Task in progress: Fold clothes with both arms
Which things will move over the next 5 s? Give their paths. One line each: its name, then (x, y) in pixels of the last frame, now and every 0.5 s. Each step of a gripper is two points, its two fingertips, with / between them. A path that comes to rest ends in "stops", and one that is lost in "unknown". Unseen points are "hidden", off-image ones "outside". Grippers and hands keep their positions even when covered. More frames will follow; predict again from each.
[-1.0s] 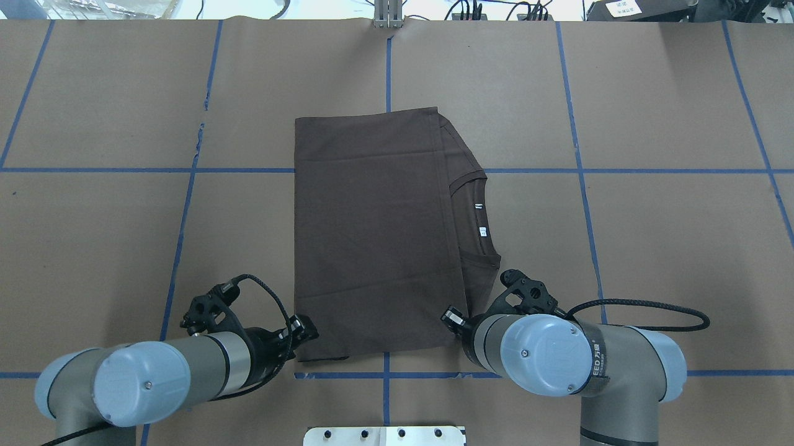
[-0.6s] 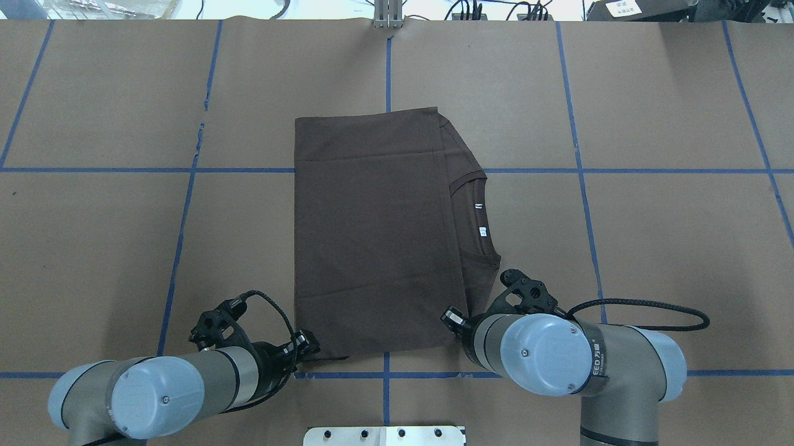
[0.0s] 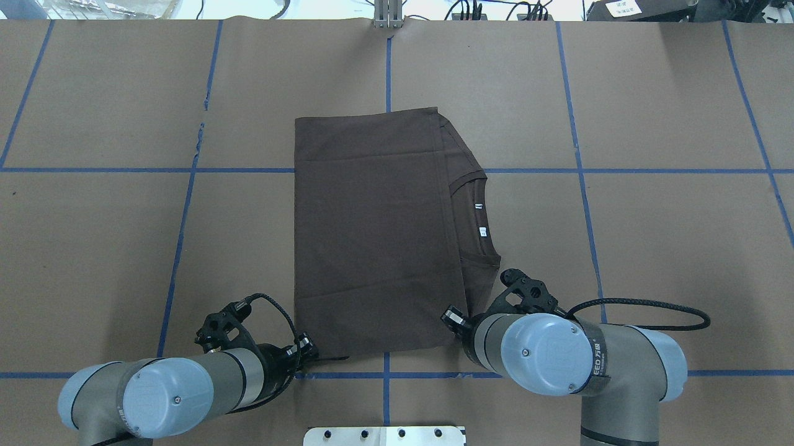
dark brown T-shirt: (388, 235) (393, 252) (398, 269) (402, 278) (403, 259) (399, 247) (396, 235) stops
robot's left gripper: (300, 363)/(317, 350) (312, 356)/(313, 355) (320, 363)/(320, 362) (322, 312)/(323, 311) (326, 237)/(327, 236) (319, 214)/(320, 213) (302, 151)/(312, 144) (262, 138)/(289, 121) (149, 108)/(179, 101) (6, 71)/(41, 81) outside
robot's right gripper: (462, 333)/(463, 334) (461, 333)/(463, 334) (469, 366)/(470, 367) (476, 338)/(477, 339) (456, 249)/(457, 250) (443, 199)/(444, 200) (428, 140)/(442, 151) (472, 95)/(507, 120) (610, 71)/(651, 90) (748, 65)/outside outside

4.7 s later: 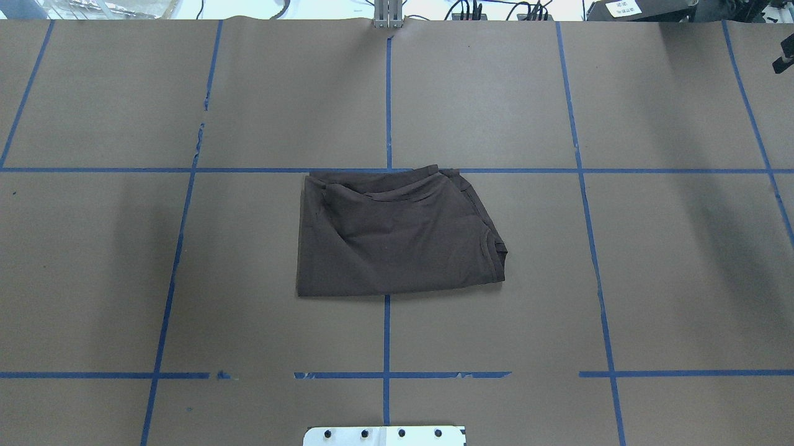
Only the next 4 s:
robot's right gripper: (776, 70)/outside outside outside outside outside outside outside outside outside

